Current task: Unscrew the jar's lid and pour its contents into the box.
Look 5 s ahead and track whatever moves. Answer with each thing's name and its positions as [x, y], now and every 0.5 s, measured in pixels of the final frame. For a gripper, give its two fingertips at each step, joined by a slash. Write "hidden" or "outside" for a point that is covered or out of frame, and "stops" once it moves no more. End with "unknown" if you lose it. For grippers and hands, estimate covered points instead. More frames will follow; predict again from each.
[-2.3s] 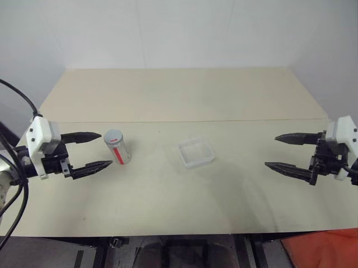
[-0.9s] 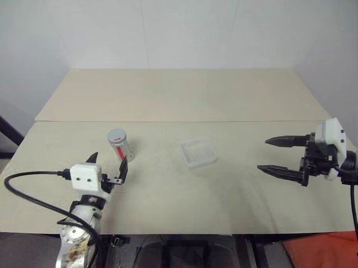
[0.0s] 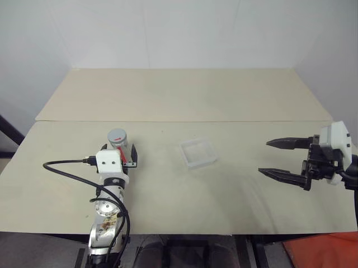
silver jar with red stripe: [121, 147] [121, 147] [123, 146] [123, 143] [140, 140] [164, 139] [177, 139] [178, 138] [179, 141] [177, 140] [172, 136]
gray lid with red mark: [117, 136] [117, 136] [119, 136] [120, 133] [136, 124] [162, 122] [177, 123] [178, 122] [179, 125] [176, 125] [170, 121]
left gripper: [107, 143]/[133, 143] [109, 139]/[135, 139] [112, 137]/[133, 137] [112, 135]/[130, 135] [142, 129]/[150, 136] [171, 128]/[174, 140] [184, 127]/[186, 142] [185, 126]/[188, 141] [187, 130]/[189, 145] [184, 129]/[186, 145] [179, 125]/[181, 140]
right gripper: [266, 143]/[258, 169] [266, 144]/[258, 170] [267, 143]/[259, 170] [265, 142]/[257, 169] [237, 121]/[229, 147] [199, 109]/[190, 134] [177, 109]/[168, 131] [173, 111]/[165, 131] [169, 115]/[167, 135] [171, 112]/[170, 135] [175, 104]/[172, 131]

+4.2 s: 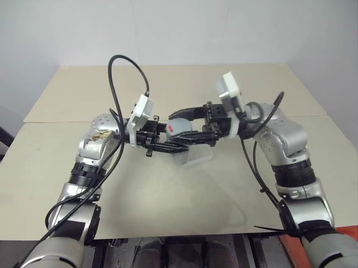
silver jar with red stripe: [180, 143] [175, 139] [169, 135] [168, 134] [166, 137] [164, 140] [165, 139] [169, 135] [170, 135] [168, 136] [167, 136]
gray lid with red mark: [179, 127] [174, 123] [168, 119] [167, 118] [165, 121] [163, 124] [164, 124] [168, 120] [169, 119] [166, 120] [166, 121]
left gripper: [188, 132]/[189, 149] [182, 127]/[184, 143] [176, 123]/[179, 138] [175, 122]/[178, 137] [173, 125]/[176, 140] [171, 128]/[174, 143] [172, 127]/[175, 142] [176, 124]/[179, 138] [177, 123]/[180, 137] [175, 124]/[178, 139] [174, 125]/[178, 139]
right gripper: [168, 117]/[168, 138] [173, 109]/[170, 133] [177, 101]/[173, 129] [178, 99]/[169, 125] [185, 98]/[176, 122] [193, 98]/[183, 119] [189, 100]/[178, 121] [171, 101]/[160, 123] [168, 101]/[158, 123] [181, 99]/[171, 120] [180, 97]/[172, 120]

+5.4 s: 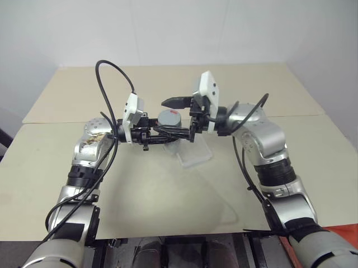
silver jar with red stripe: [171, 134] [169, 134] [167, 135] [167, 135] [169, 135] [169, 135] [169, 135] [164, 135] [159, 129] [163, 124] [173, 108]
gray lid with red mark: [169, 118] [168, 117] [166, 119] [166, 119] [168, 119] [168, 119] [167, 119] [193, 106] [235, 129] [242, 153] [245, 154]
left gripper: [177, 122]/[181, 136] [176, 122]/[180, 136] [174, 123]/[177, 137] [174, 123]/[177, 138] [176, 123]/[179, 137] [176, 123]/[179, 137] [175, 123]/[179, 137] [170, 125]/[174, 138] [165, 118]/[169, 132] [168, 112]/[173, 125] [179, 94]/[179, 111]
right gripper: [161, 104]/[153, 128] [165, 102]/[157, 126] [184, 101]/[174, 123] [183, 102]/[174, 125] [169, 103]/[160, 126] [166, 107]/[159, 127] [164, 109]/[158, 126] [190, 97]/[183, 112] [235, 123]/[225, 132] [241, 144]/[230, 152] [237, 139]/[228, 155]

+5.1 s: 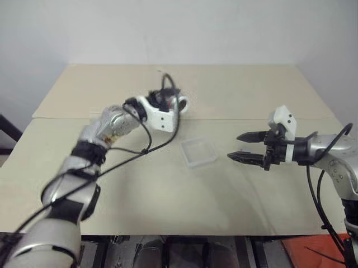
silver jar with red stripe: [175, 104] [200, 119] [194, 113] [177, 106] [162, 106] [185, 116] [199, 114] [186, 102] [163, 104] [154, 130] [154, 131]
left gripper: [181, 90]/[180, 108] [211, 124]/[208, 128] [206, 113]/[204, 119] [182, 101]/[186, 109] [157, 101]/[170, 107] [193, 118]/[193, 124] [211, 119]/[208, 124] [191, 100]/[195, 105] [156, 96]/[171, 99] [147, 121]/[162, 123] [142, 125]/[162, 133]
right gripper: [236, 138]/[227, 155] [232, 134]/[224, 152] [233, 132]/[223, 151] [231, 130]/[222, 149] [231, 130]/[221, 149] [233, 128]/[222, 147] [236, 125]/[224, 143] [236, 124]/[225, 142] [237, 125]/[226, 142] [235, 125]/[224, 143] [235, 127]/[224, 146]

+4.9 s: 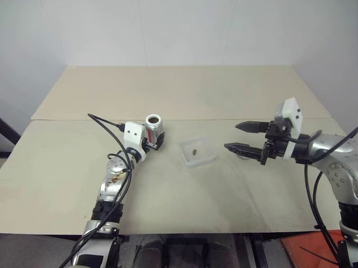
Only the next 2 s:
left gripper: [144, 124]/[164, 131] [135, 128]/[154, 141] [134, 124]/[148, 144] [133, 124]/[144, 148] [133, 126]/[144, 150]
right gripper: [234, 126]/[224, 145] [238, 128]/[227, 147] [246, 131]/[236, 151] [253, 134]/[243, 153] [256, 135]/[246, 154]

